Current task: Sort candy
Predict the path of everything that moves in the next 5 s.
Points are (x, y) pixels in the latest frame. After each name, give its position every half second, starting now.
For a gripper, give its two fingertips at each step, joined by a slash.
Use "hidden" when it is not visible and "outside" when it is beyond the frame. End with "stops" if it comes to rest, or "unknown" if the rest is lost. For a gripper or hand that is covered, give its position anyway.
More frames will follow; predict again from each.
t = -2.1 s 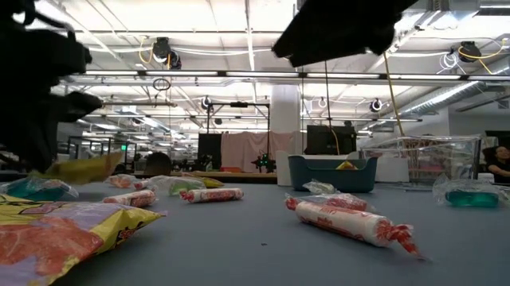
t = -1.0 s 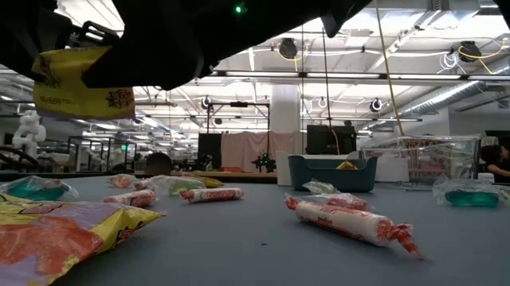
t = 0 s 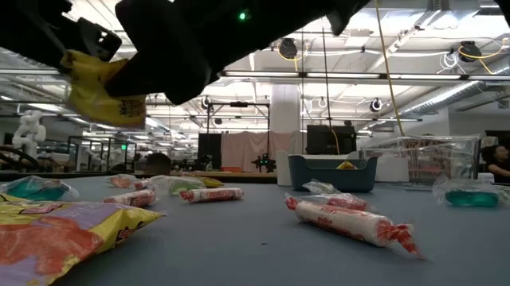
yellow candy packet: (104, 90) (180, 34) (185, 24) (188, 17) (187, 20) (188, 20) (209, 19) (252, 20) (283, 57) (306, 120) (315, 149)
robot's left gripper: (105, 74)/(74, 65) (115, 23)/(85, 4) (125, 29)/(102, 16) (125, 29)/(102, 18) (125, 30)/(102, 18) (125, 30)/(102, 18) (125, 30)/(102, 18) (125, 30)/(102, 18) (128, 32)/(106, 21) (135, 44)/(115, 36) (135, 51)/(116, 44)
robot's right gripper: (114, 84)/(117, 83) (192, 31)/(193, 29) (200, 12)/(200, 8) (199, 9)/(201, 8) (197, 9)/(201, 11) (197, 9)/(201, 11) (218, 12)/(221, 11) (264, 9)/(267, 7) (312, 74)/(313, 72) (314, 128)/(315, 126) (314, 145)/(316, 142)

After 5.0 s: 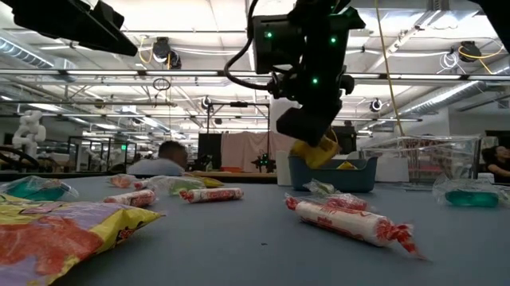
yellow candy packet: (315, 149) (322, 164) (325, 170) stops
yellow candy packet: (201, 181) (201, 181) (201, 181) (201, 181) (201, 181) (202, 174) (204, 166) (198, 138) (190, 128) (189, 128) (186, 102)
robot's left gripper: (135, 51)/(116, 44) (135, 51)/(116, 44) (147, 57)/(133, 53) (181, 126)/(174, 135) (194, 164)/(189, 171) (194, 184)/(192, 188) (195, 171)/(195, 171) (182, 125)/(182, 125) (172, 113)/(172, 113) (173, 112)/(172, 112) (171, 107)/(154, 107)
robot's right gripper: (314, 145)/(316, 142) (309, 148)/(321, 136) (298, 90)/(308, 88) outside/(297, 4) outside outside (258, 29)/(270, 33) (212, 126)/(238, 107) (182, 132)/(206, 120) (188, 131)/(196, 126) (190, 127)/(193, 125)

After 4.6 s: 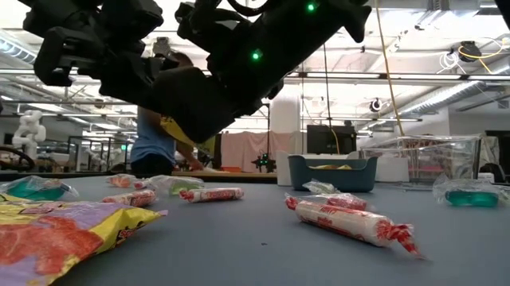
yellow candy packet: (189, 129) (185, 96) (182, 66) (181, 42) (180, 17) (178, 17) (175, 17) hidden (324, 29) (324, 74) (323, 119)
robot's left gripper: (174, 111)/(171, 112) (169, 90)/(152, 88) (151, 52)/(129, 42) (151, 53)/(129, 41) (150, 53)/(129, 42) (150, 54)/(129, 42) (150, 54)/(129, 42) (149, 65)/(129, 52) (147, 61)/(121, 42) (152, 62)/(127, 42) (152, 68)/(127, 50)
robot's right gripper: (189, 130)/(195, 127) (190, 124)/(193, 122) (201, 66)/(201, 61) (204, 43)/(203, 36) (194, 31)/(195, 26) (170, 15)/(176, 18) (160, 21)/(166, 24) (227, 10)/(231, 7) outside (327, 76)/(327, 74) (320, 147)/(321, 144)

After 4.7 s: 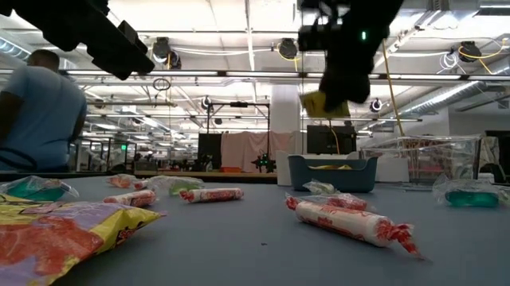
yellow candy packet: (324, 104) (323, 129) (321, 154) (320, 164) (320, 165) (319, 165) (318, 165) (318, 165) (318, 165) (318, 165) hidden
yellow candy packet: (57, 234) (57, 234) (57, 234) (57, 234) (57, 234) (57, 234) (57, 234) (57, 234) (69, 227) (124, 219) (156, 216)
robot's left gripper: (150, 67)/(126, 47) (152, 68)/(128, 50) (156, 64)/(133, 46) (155, 63)/(132, 45) (151, 60)/(126, 40) (152, 51)/(118, 25) (87, 32)/outside outside (13, 157)/outside (171, 166)/(140, 185) (118, 153)/(39, 166)
robot's right gripper: (328, 111)/(329, 108) (315, 158)/(316, 156) (312, 164)/(315, 156) (310, 133)/(314, 126) (318, 158)/(319, 158) (320, 165)/(320, 165) (318, 96)/(318, 96) outside (273, 28)/(273, 30) (261, 76)/(261, 77) (253, 145)/(253, 146)

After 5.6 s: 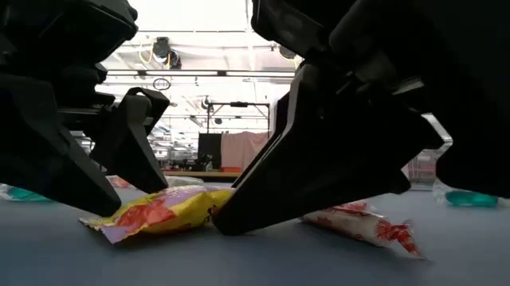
yellow candy packet: (161, 211) (174, 180) (152, 83) (140, 39) (148, 33) (174, 21) (187, 23) (192, 21) (214, 7) hidden hidden
robot's left gripper: (158, 194)/(109, 212) (155, 137)/(102, 136) (139, 61)/(80, 66) (155, 61)/(120, 81) (137, 54)/(133, 56) (154, 41)/(150, 41) (171, 42)/(168, 41) (174, 43)/(169, 41) outside outside outside
robot's right gripper: (218, 221)/(226, 204) (223, 209)/(223, 208) (202, 84)/(202, 85) (185, 46)/(186, 48) (186, 37)/(197, 57) outside/(226, 6) (178, 10)/(200, 16) (188, 8)/(196, 11) outside outside outside

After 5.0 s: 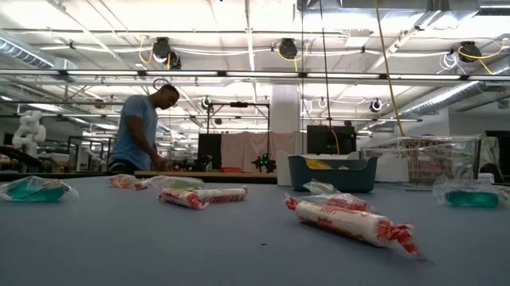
yellow candy packet: hidden (251, 2) (278, 33) (315, 93) (333, 130) (337, 147) (342, 161) (347, 164) stops
robot's left gripper: outside outside outside (187, 32)/(181, 22) (191, 54)/(184, 46) (191, 53)/(179, 43) (191, 52)/(178, 42) (190, 52)/(174, 39) (189, 52)/(173, 40) (183, 49)/(165, 27) (162, 43)/(130, 13)
robot's right gripper: outside outside (288, 28)/(291, 21) (327, 111)/(329, 107) (340, 135)/(341, 131) (346, 158)/(348, 154) (343, 168)/(349, 159) (347, 154)/(355, 146) (354, 106)/(365, 110) outside outside

